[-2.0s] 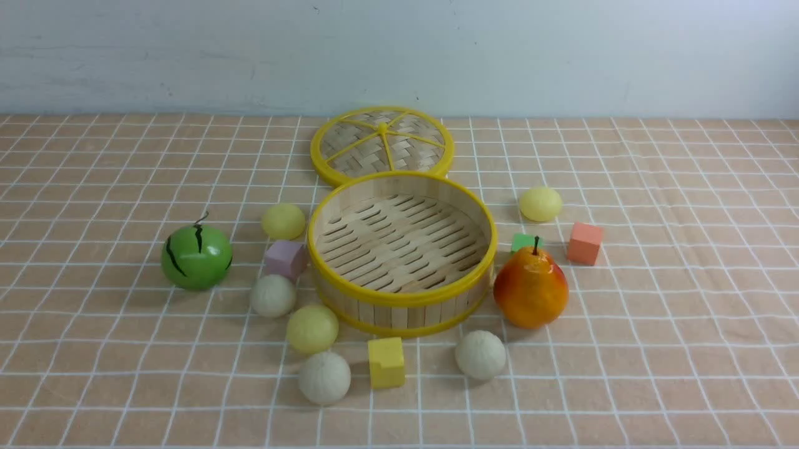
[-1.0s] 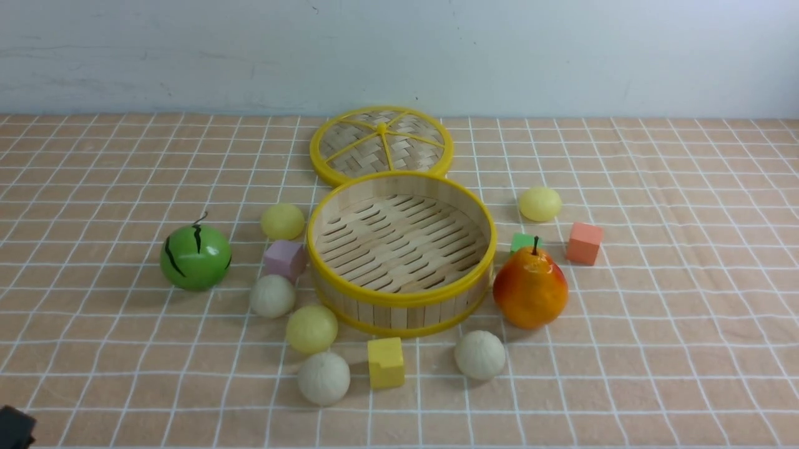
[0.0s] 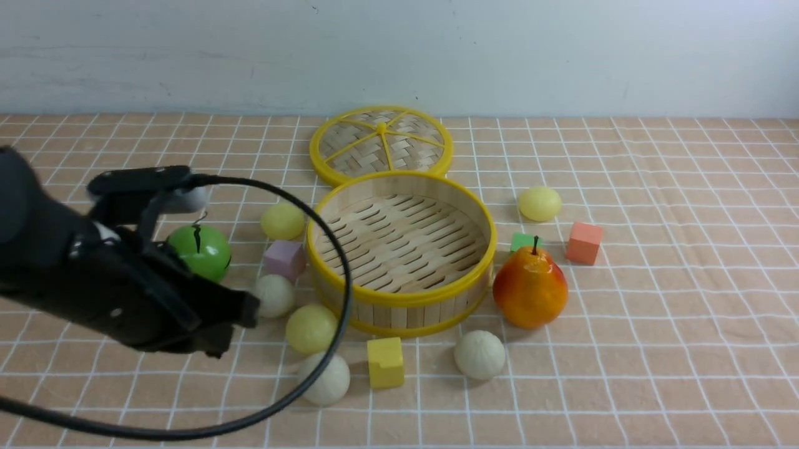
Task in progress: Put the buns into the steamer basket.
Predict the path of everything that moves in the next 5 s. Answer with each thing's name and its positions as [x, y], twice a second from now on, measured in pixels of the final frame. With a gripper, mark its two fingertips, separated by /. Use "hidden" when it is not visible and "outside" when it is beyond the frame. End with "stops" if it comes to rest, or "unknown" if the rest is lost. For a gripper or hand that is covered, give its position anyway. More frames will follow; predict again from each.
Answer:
white bun: [273, 296] [273, 296] [272, 296] [274, 295] [272, 296] [272, 296] [277, 286] [304, 248] [358, 259] stops
robot's left gripper: [215, 342]/[215, 342] [248, 283]/[273, 286] [263, 286]/[288, 289] [276, 283]/[276, 283] [266, 255]/[266, 255] [265, 273]/[291, 278] [275, 285]/[277, 286] [325, 207]/[326, 207] [361, 239]/[375, 244] [279, 168]/[317, 174] [271, 191]/[302, 195]

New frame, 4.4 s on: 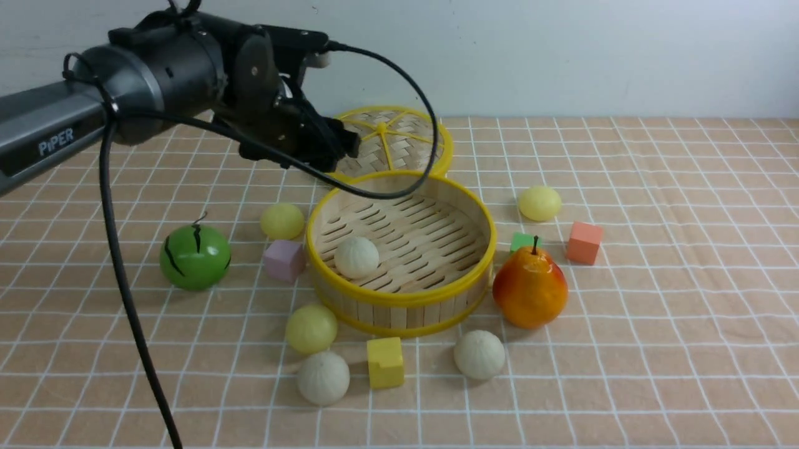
yellow bun: [283, 222] [282, 221] [281, 220] [280, 220] [313, 218] [346, 216] [361, 215] stops
yellow bun: [312, 329] [312, 329] [312, 329] [312, 329] [312, 329] [312, 329] [312, 329] [312, 329] [312, 329] [311, 330] [326, 253]
robot's left gripper: [295, 157]/[337, 165] [270, 190]/[301, 194] [278, 206]/[303, 209] [284, 199]/[284, 199] [373, 148]/[373, 148] [374, 196]/[382, 199] [314, 125]/[340, 130] [304, 326]/[308, 327] [295, 311]/[328, 316] [306, 319]/[331, 323] [309, 267]/[309, 267]

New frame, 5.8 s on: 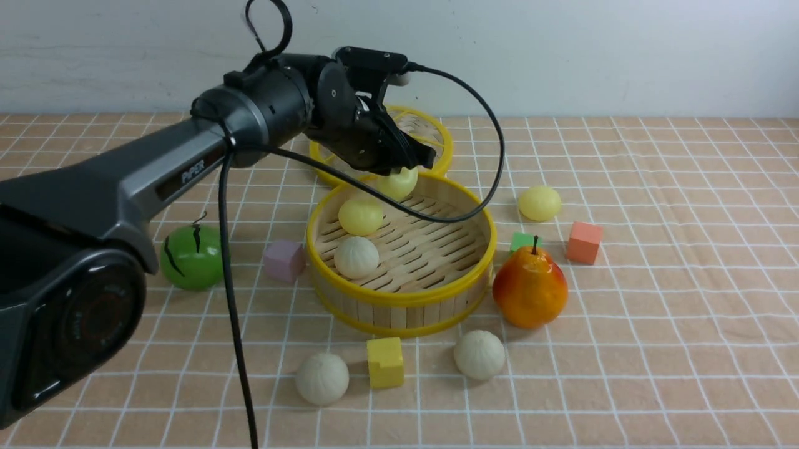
yellow bun: [396, 180] [403, 195] stops
robot's left gripper: [404, 164]/[404, 164] [413, 182]/[413, 182] [403, 185]/[430, 190] [359, 3]/[360, 3] [122, 159]/[122, 159] [86, 389]/[86, 389] [99, 419]/[99, 419] [99, 419]/[99, 419] [99, 419]/[99, 419] [98, 419]/[100, 419] [107, 416]/[110, 416]

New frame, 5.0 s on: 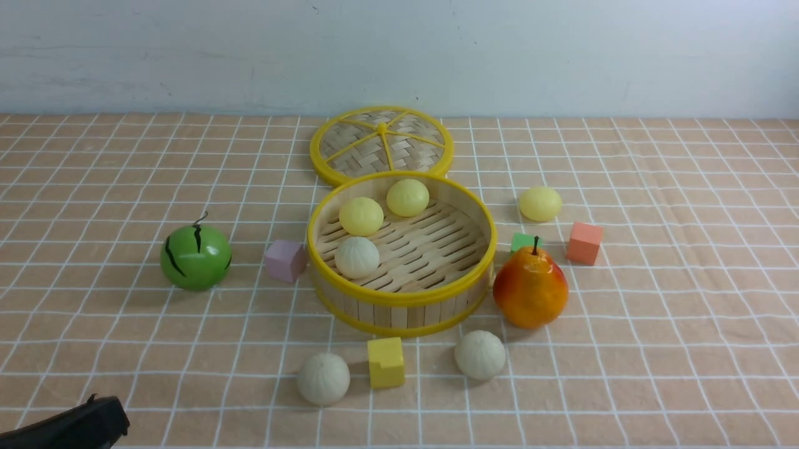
white bun: [323, 378] [323, 378] [323, 378] [323, 378] [323, 379] [324, 372] [344, 345] [373, 310] [403, 274] stops
robot's left gripper: [107, 416]/[110, 416] [147, 400]/[147, 400] [291, 370]/[291, 370] [317, 354]/[344, 365] [319, 362]/[343, 373] [334, 367]/[335, 368] [407, 253]/[407, 253] [416, 255]/[416, 255] [411, 266]/[415, 268] [402, 185]/[432, 195] [191, 200]/[191, 200]

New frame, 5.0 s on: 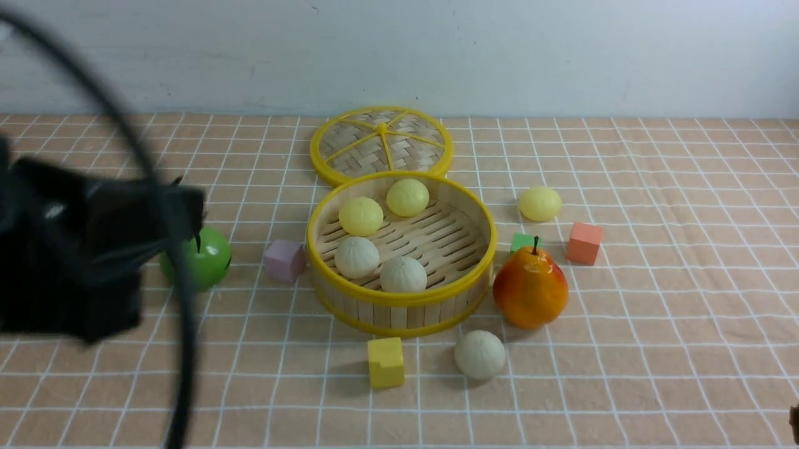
white bun: [479, 354] [479, 354] [479, 354] [480, 355] [476, 337] [469, 305] [461, 273] [455, 255] [447, 253] stops
robot's left gripper: [191, 200]/[191, 200] [78, 432]/[78, 432] outside stops
robot's right gripper: outside [627, 376]/[629, 375] [492, 345]/[516, 332] [462, 351]/[492, 335] [462, 334]/[492, 324] [472, 338]/[481, 335] [471, 312]/[473, 311] [444, 227]/[446, 227] [444, 230]/[447, 230] [438, 238]/[451, 236] [482, 174]/[516, 167]

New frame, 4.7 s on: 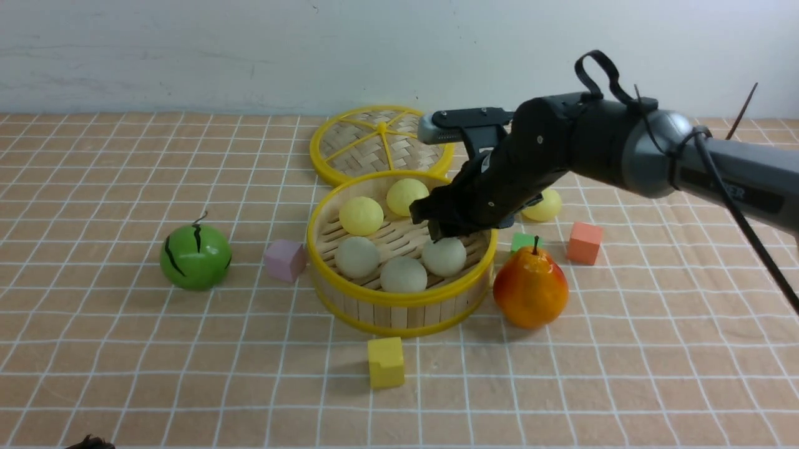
yellow bun: [539, 203] [539, 203] [539, 203] [539, 203] [539, 204] [539, 204] [504, 165] [445, 190] [428, 212] [432, 221] [435, 221]
robot's right gripper: [432, 231]/[461, 226] [530, 193]/[560, 189] [527, 191]/[554, 188] [537, 173]/[564, 171] [532, 187]/[556, 186] [544, 194]/[545, 194] [526, 121]/[528, 121] [433, 169]/[435, 169] [426, 190]/[428, 190] [430, 203]/[432, 203] [418, 195]/[446, 192]

